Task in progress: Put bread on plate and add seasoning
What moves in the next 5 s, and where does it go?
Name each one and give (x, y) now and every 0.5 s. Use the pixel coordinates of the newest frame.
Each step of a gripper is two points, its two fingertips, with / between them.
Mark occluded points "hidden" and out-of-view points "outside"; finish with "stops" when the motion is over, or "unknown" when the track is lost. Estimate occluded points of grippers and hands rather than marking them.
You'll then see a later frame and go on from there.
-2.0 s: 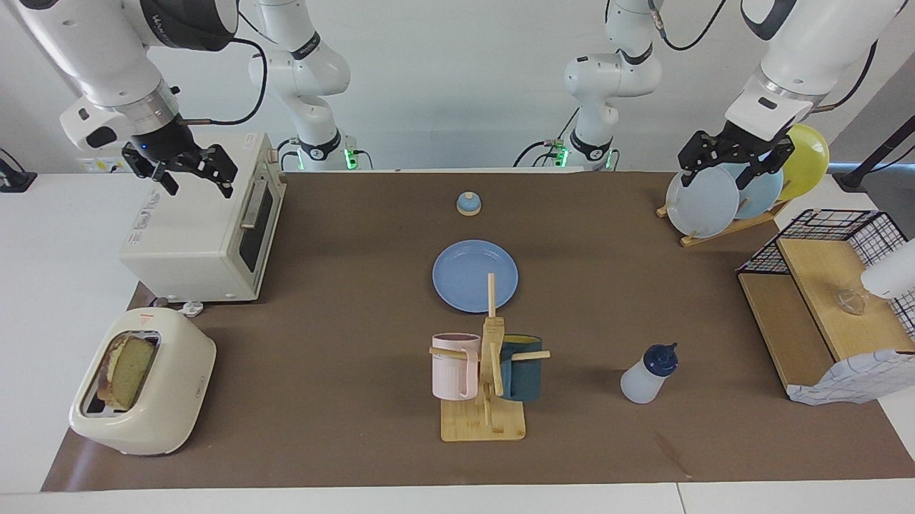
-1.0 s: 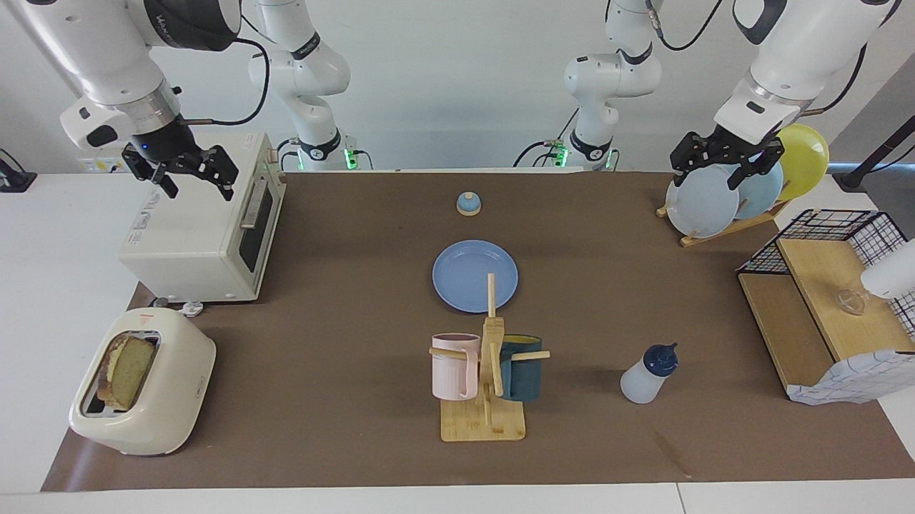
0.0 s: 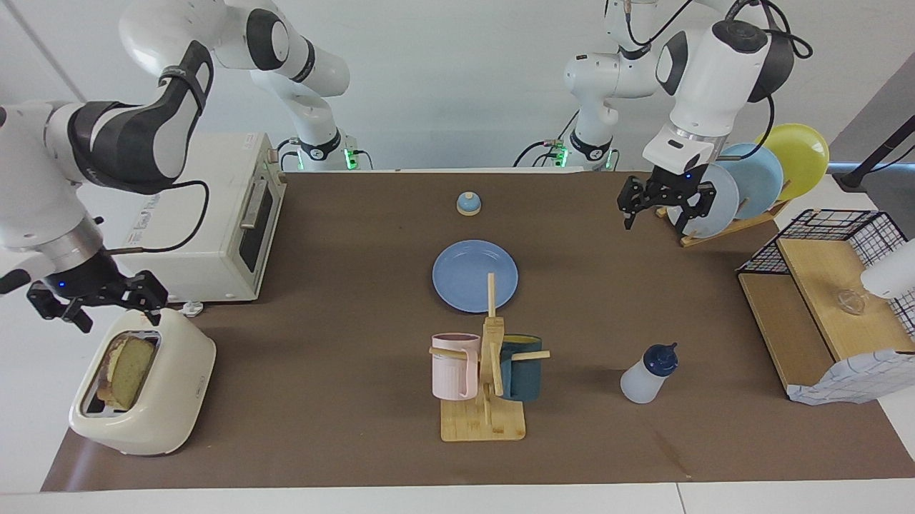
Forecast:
slice of bread: (126, 376) (126, 376) (126, 376) (127, 366) (177, 317) (299, 221) (391, 209) (462, 214) (495, 234) (499, 254) (495, 264)
robot's left gripper: (633, 224)/(680, 227) (615, 262)/(659, 265) (605, 291)/(646, 294) (606, 317)/(647, 320) (609, 335)/(651, 338) (623, 351)/(666, 353) (627, 368)/(671, 370) (629, 375)/(673, 377) (629, 379)/(672, 381) (641, 385)/(669, 385) (653, 388)/(673, 389)
robot's right gripper: (94, 329)/(158, 323) (80, 352)/(144, 345) (111, 357)/(145, 351) (117, 340)/(124, 339) (159, 286)/(165, 285) (284, 191)/(288, 189) (383, 180)/(386, 179) (448, 181)/(451, 179) (497, 215)/(500, 213) (491, 232)/(494, 231) (484, 241)/(487, 240)

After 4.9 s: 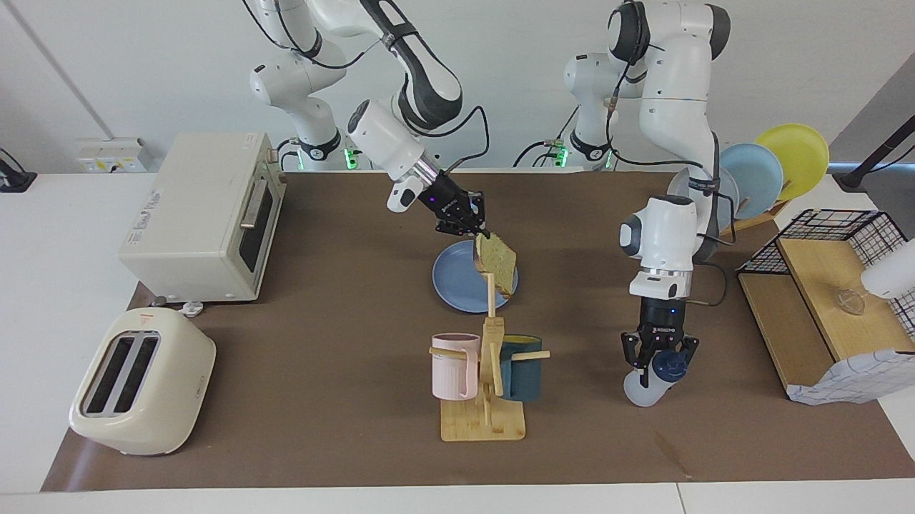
slice of bread: (495, 264) (495, 264) (495, 264) (493, 265) (488, 267) (481, 268) (472, 271) (466, 277) stops
seasoning bottle with blue cap: (655, 378) (669, 379) (678, 369) (676, 347) (664, 316) (655, 275) (651, 235) (640, 207) (613, 190) (595, 173) (583, 162)
robot's left gripper: (647, 387)/(668, 387) (663, 392)/(683, 392) (670, 378)/(691, 378) (667, 356)/(689, 357) (650, 325)/(673, 327) (645, 284)/(668, 288) (639, 239)/(660, 246) (627, 210)/(646, 220) (600, 191)/(615, 204) (589, 175)/(602, 189) (573, 160)/(583, 175)
robot's right gripper: (486, 240)/(488, 238) (485, 241)/(488, 239) (487, 240)/(490, 239) (486, 241)/(488, 239) (480, 244)/(491, 237) (463, 249)/(493, 231) (454, 256)/(485, 237) (437, 267)/(468, 248) (406, 283)/(440, 262) (354, 295)/(388, 269) (332, 276)/(370, 253)

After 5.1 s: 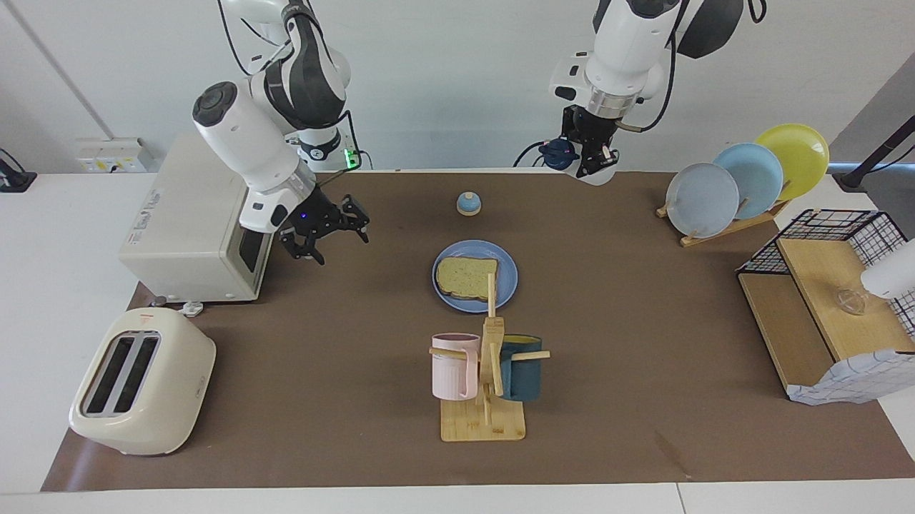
seasoning bottle with blue cap: (580, 160) (578, 159) (568, 154) stops
robot's left gripper: (572, 160)/(581, 174) (569, 158)/(578, 173) (561, 154)/(568, 169) stops
robot's right gripper: (325, 264)/(365, 243) (353, 203)/(393, 182) (428, 150)/(465, 122) (504, 123)/(531, 100) (505, 146)/(531, 126) (510, 151)/(534, 134) (511, 143)/(531, 129) (513, 139)/(529, 127) (514, 139)/(528, 129) stops

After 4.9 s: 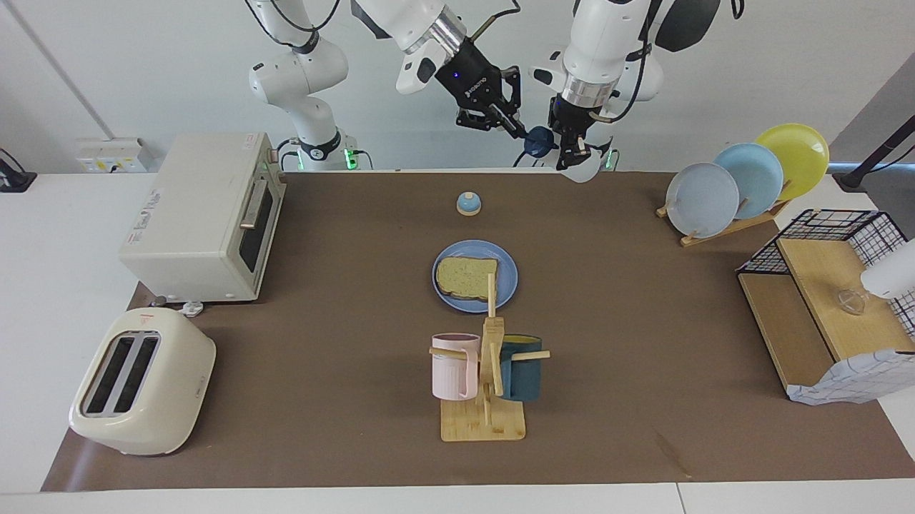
seasoning bottle with blue cap: (563, 153) (563, 153) (562, 153) (562, 153) (562, 153) (562, 158) (553, 155) (545, 151) (543, 157) (535, 171) (522, 185)
robot's left gripper: (556, 152)/(562, 167) (555, 153)/(562, 168) (554, 152)/(560, 167) (554, 152)/(561, 168) (555, 153)/(561, 168) (555, 158)/(562, 172) (548, 155)/(556, 168) (541, 152)/(550, 164) (544, 157)/(551, 166) (531, 177)/(536, 186) (517, 194)/(521, 202)
robot's right gripper: (518, 136)/(522, 133) (515, 136)/(517, 135) (511, 137)/(516, 132) (471, 156)/(510, 131) (343, 196)/(390, 180) (241, 193)/(291, 189) (216, 193)/(266, 191) (200, 191)/(252, 191) (195, 190)/(247, 191) (186, 191)/(239, 193) (161, 189)/(213, 191)

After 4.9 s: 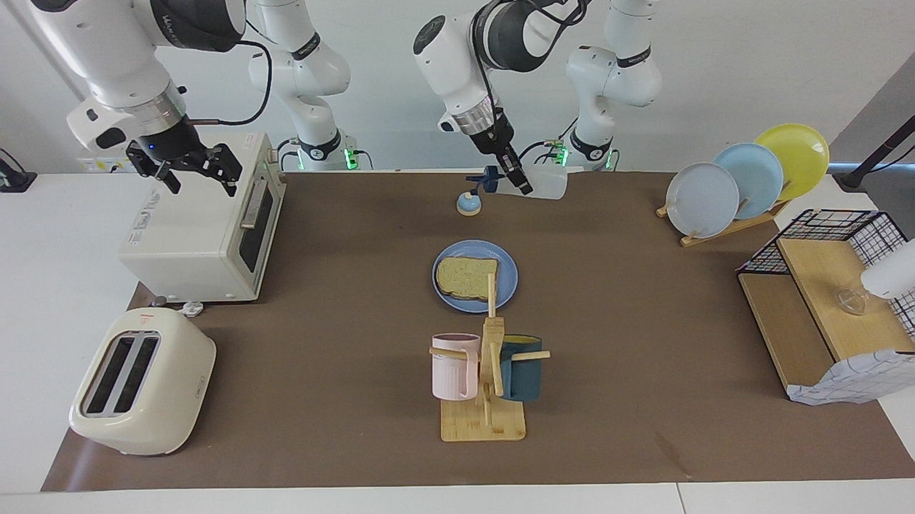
seasoning bottle with blue cap: (523, 181) (514, 207) (514, 225) (521, 236) (528, 246) (543, 256) (559, 260) (545, 252) (524, 242) (548, 251) (560, 260)
robot's left gripper: (518, 191)/(521, 199) (516, 217)/(519, 225) (519, 232)/(521, 240) (527, 241)/(528, 249) (533, 254)/(533, 262) (551, 262)/(552, 270) (564, 264)/(565, 271) (539, 254)/(539, 261) (526, 242)/(525, 248) (561, 259)/(562, 265) (566, 264)/(567, 271)

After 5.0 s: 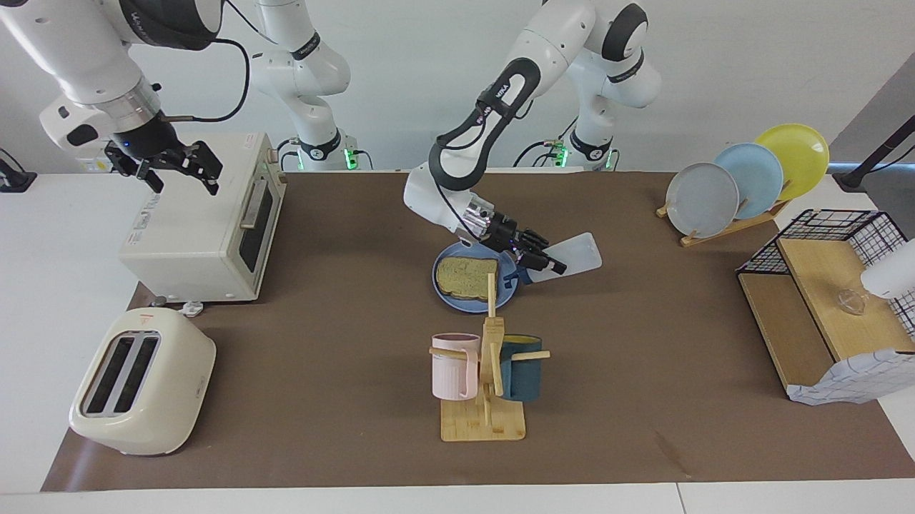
seasoning bottle with blue cap: (560, 260) (536, 249) (535, 246) (558, 258) (548, 257) (533, 260) (548, 237) (575, 213) (615, 208) (638, 213) (650, 219)
robot's left gripper: (566, 264)/(567, 271) (528, 246)/(527, 253) (544, 251)/(544, 258) (571, 265)/(573, 273) (547, 261)/(548, 268) (534, 259)/(538, 264) (555, 234)/(563, 238) (570, 220)/(582, 225) (610, 210)/(626, 216) (631, 216)/(648, 223) (645, 229)/(664, 236)

